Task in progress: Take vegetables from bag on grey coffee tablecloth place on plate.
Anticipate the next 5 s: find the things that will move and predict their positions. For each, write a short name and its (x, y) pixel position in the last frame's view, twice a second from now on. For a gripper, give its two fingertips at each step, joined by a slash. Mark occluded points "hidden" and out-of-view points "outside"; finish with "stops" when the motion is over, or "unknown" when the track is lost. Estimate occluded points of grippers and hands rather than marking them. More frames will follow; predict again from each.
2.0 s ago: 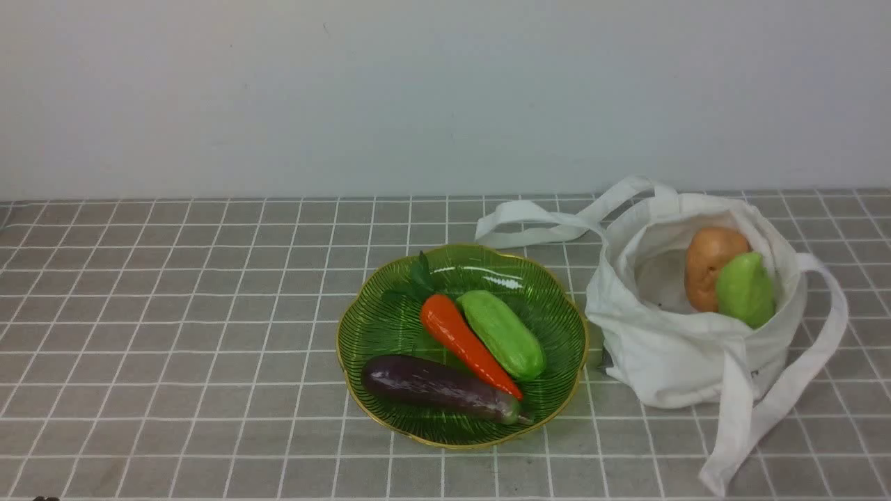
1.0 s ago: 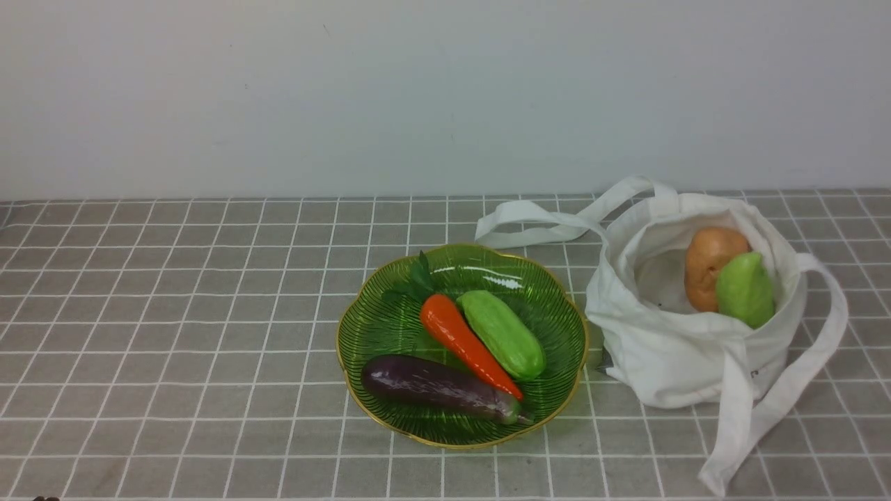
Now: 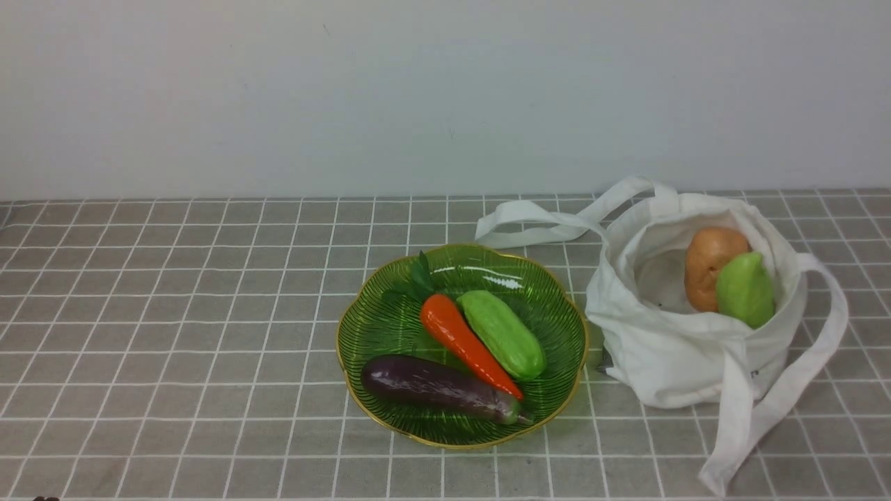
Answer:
green ridged gourd: (746, 292) (746, 292) (746, 292) (746, 292) (747, 293) (767, 274) (659, 201) (496, 282) (480, 383) (496, 391) (496, 391)
robot's right gripper: outside outside (860, 352)/(860, 352) (765, 247)/(813, 244) (712, 281)/(777, 273) (740, 256)/(784, 250) (693, 155)/(741, 144) (446, 295)/(484, 278) (411, 273)/(477, 250) (427, 159)/(485, 128) outside

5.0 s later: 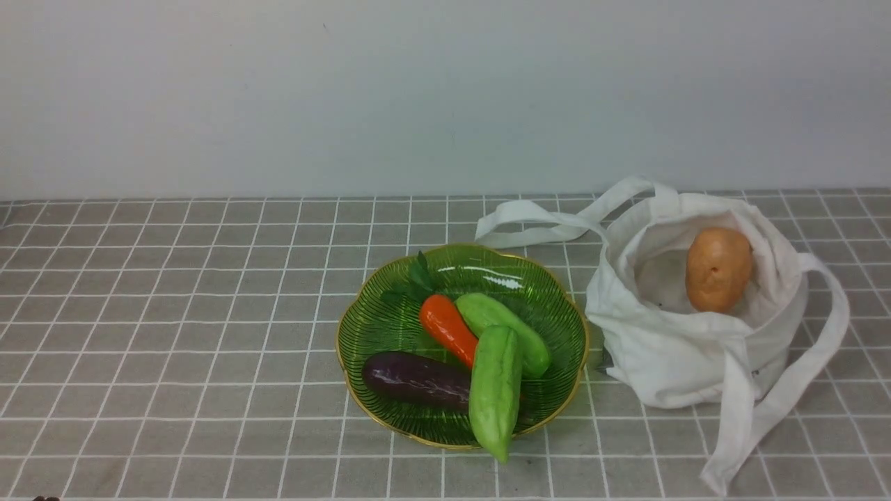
robot's right gripper: outside outside (845, 332)/(845, 332) (794, 415)/(794, 415) (846, 441)/(846, 441) outside outside outside outside outside outside

